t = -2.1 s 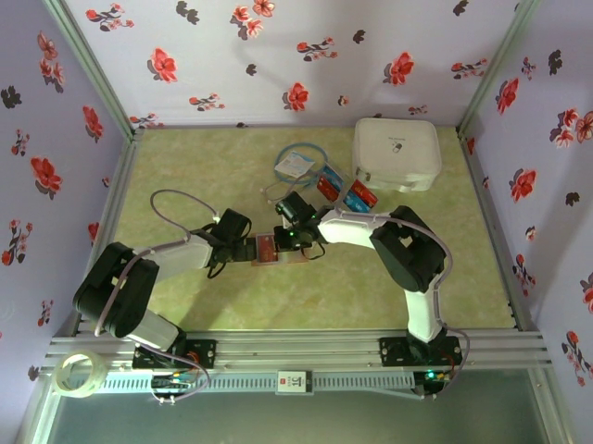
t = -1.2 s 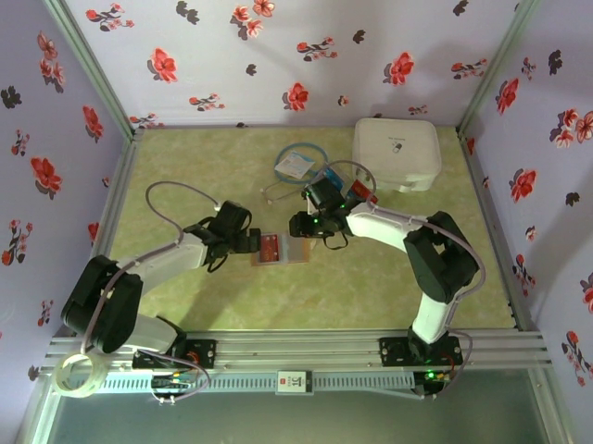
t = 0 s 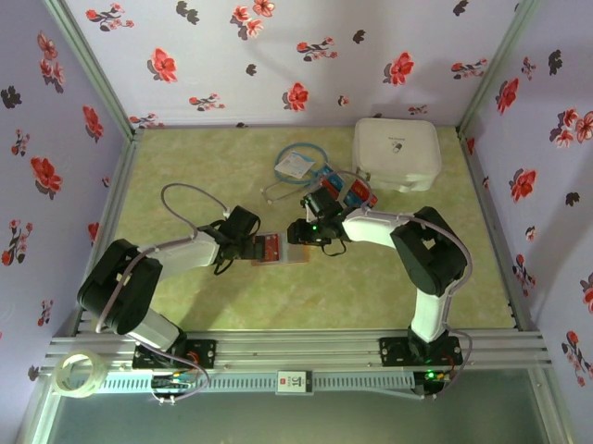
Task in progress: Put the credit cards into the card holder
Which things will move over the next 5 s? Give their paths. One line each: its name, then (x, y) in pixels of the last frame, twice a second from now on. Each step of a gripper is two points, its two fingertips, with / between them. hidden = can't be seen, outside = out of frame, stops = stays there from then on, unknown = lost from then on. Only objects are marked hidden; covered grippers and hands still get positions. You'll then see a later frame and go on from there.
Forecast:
robot's left gripper: (226, 245)/(257, 246) (226, 245)/(258, 246) (224, 244)/(256, 244) (220, 250)/(252, 250) (221, 250)/(252, 250) (221, 249)/(253, 250) (213, 250)/(244, 248) (204, 248)/(236, 243) (210, 248)/(242, 245) (223, 245)/(254, 244) (222, 248)/(253, 248)
robot's right gripper: (291, 238)/(303, 239) (284, 236)/(293, 238) (291, 238)/(301, 239) (296, 241)/(306, 241) (294, 240)/(305, 241) (283, 239)/(293, 240) (267, 237)/(276, 239) (260, 241)/(270, 243) (259, 232)/(269, 234) (291, 192)/(302, 193) (316, 189)/(328, 185)

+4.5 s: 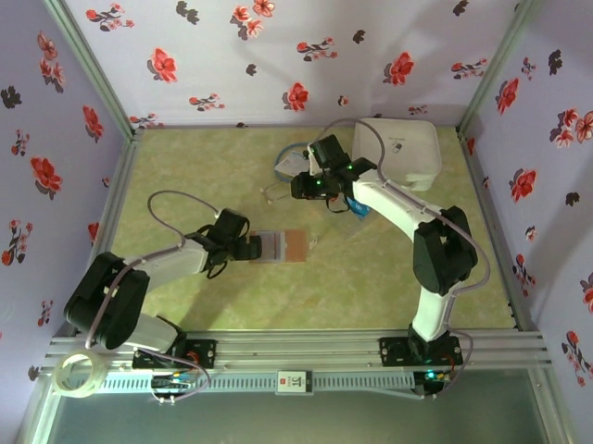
red VIP card: hidden hidden hidden (328, 189) (328, 189) (326, 188) hidden (308, 193) (293, 222) (289, 228) (287, 232)
robot's right gripper: (295, 192)/(307, 191) (318, 189)/(330, 185) (324, 187)/(334, 182) (327, 190)/(334, 187) (328, 189)/(332, 187) (326, 186)/(326, 186) (322, 179)/(323, 179) (311, 198)/(312, 198) (300, 223)/(300, 223) (297, 231)/(297, 231) (296, 233)/(296, 233)

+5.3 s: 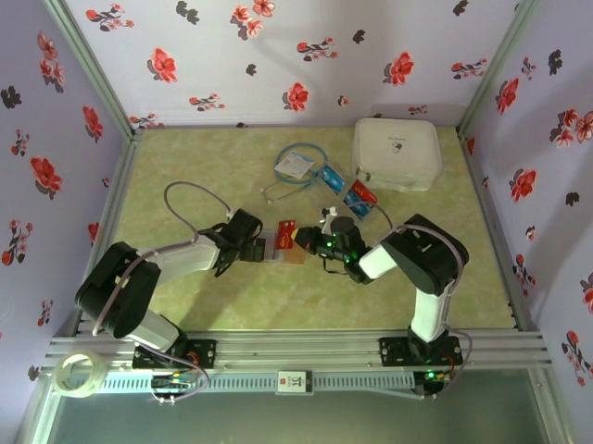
robot's left gripper: (225, 243)/(256, 246) (225, 243)/(256, 247) (225, 243)/(256, 247) (219, 243)/(251, 246) (211, 247)/(244, 249) (221, 252)/(253, 254) (224, 248)/(257, 249) (233, 246)/(265, 246) (232, 251)/(263, 252) stops
robot's right gripper: (293, 235)/(294, 235) (293, 236)/(293, 236) (293, 238)/(293, 238) (298, 241)/(298, 241) (299, 241)/(299, 241) (301, 234)/(301, 234) (305, 233)/(306, 233) (304, 231)/(304, 232) (303, 233)/(303, 233) stops

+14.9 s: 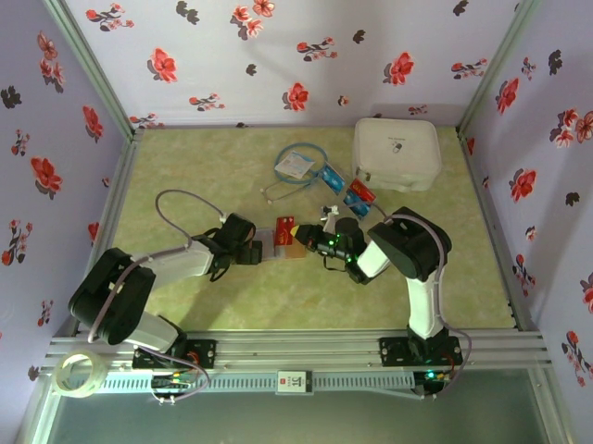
robot's right gripper: (292, 231)/(293, 231) (293, 234)/(293, 234) (292, 235)/(292, 235) (291, 237)/(291, 237) (291, 238)/(291, 238) (290, 238)/(290, 238) (292, 239)/(292, 240) (294, 244)/(294, 244) (293, 244)/(293, 244) stops

